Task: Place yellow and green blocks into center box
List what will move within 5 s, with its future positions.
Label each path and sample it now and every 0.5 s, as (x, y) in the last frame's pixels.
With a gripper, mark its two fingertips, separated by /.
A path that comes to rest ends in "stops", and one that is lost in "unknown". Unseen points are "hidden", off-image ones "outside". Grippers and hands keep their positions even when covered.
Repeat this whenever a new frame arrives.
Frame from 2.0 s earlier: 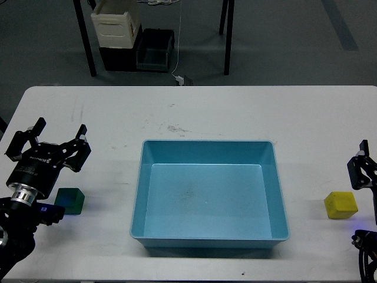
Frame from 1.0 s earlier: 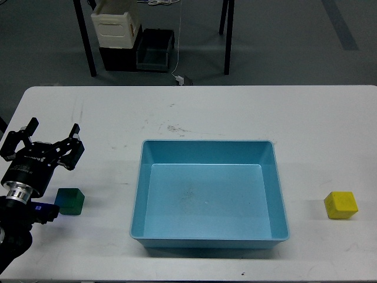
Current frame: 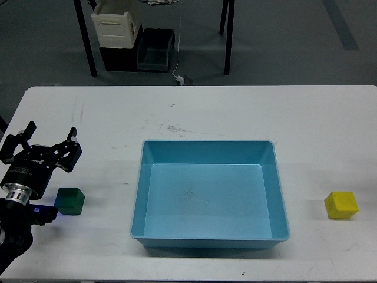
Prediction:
yellow block: (341, 205) (341, 205) (341, 205) (341, 205) (341, 206) (341, 206) (344, 158) (261, 111) (225, 169) (231, 177) (237, 183)
left gripper: (32, 123)/(74, 128) (34, 123)/(75, 128) (35, 124)/(76, 129) (35, 125)/(76, 129) (34, 126)/(75, 130) (34, 127)/(74, 131) (34, 127)/(74, 131) (32, 117)/(73, 121) (20, 109)/(62, 112) outside outside
right gripper: outside (365, 178)/(376, 152) (338, 201)/(352, 171) (328, 213)/(341, 182) (330, 217)/(342, 189) (332, 215)/(342, 192) (333, 166)/(349, 146) (253, 124)/(264, 95) (221, 181)/(225, 154) (209, 118)/(215, 99) (197, 52)/(206, 43)

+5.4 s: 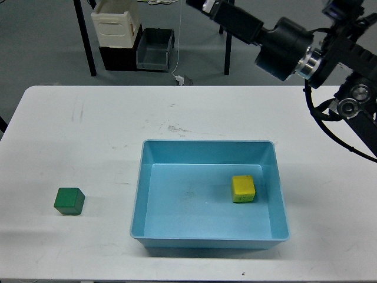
green block: (70, 201) (70, 201) (70, 201) (70, 201) (70, 201) (70, 201) (72, 204) (72, 206) (101, 173) (143, 127) (182, 155)
left gripper: outside outside (64, 125)/(85, 150) (58, 163)/(74, 192) (52, 183)/(67, 211) (58, 187)/(74, 213) (69, 188)/(82, 212) (71, 189)/(83, 211) (99, 154)/(112, 179) (139, 107)/(152, 134) (184, 138)/(190, 168)
right gripper: (188, 2)/(199, 0) (292, 42)/(309, 40) (353, 99)/(365, 95) (372, 126)/(376, 122) (374, 133)/(376, 129) (375, 134)/(376, 130) (376, 134)/(376, 130) (376, 135)/(376, 131) (376, 138)/(376, 133) (375, 140)/(376, 136) (374, 143)/(376, 139)

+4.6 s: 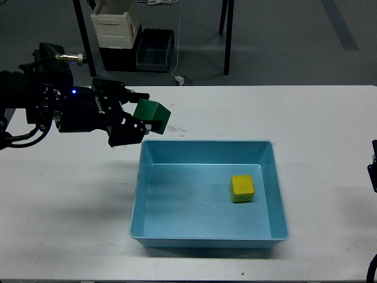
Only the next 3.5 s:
green block: (152, 117) (190, 166) (194, 183) (195, 200) (196, 204) stops
left gripper: (148, 96)/(161, 124) (194, 150)/(199, 180) (200, 168)/(202, 198) (200, 166)/(204, 197) (206, 116)/(224, 129) (158, 29)/(163, 60) (66, 57)/(107, 83) (53, 99)/(97, 112)
right gripper: (375, 141)/(376, 137) (374, 144)/(376, 140) (373, 144)/(376, 140) (367, 145)/(376, 140) (349, 127)/(376, 119) (331, 115)/(376, 105) (336, 133)/(376, 125) (342, 148)/(376, 140)

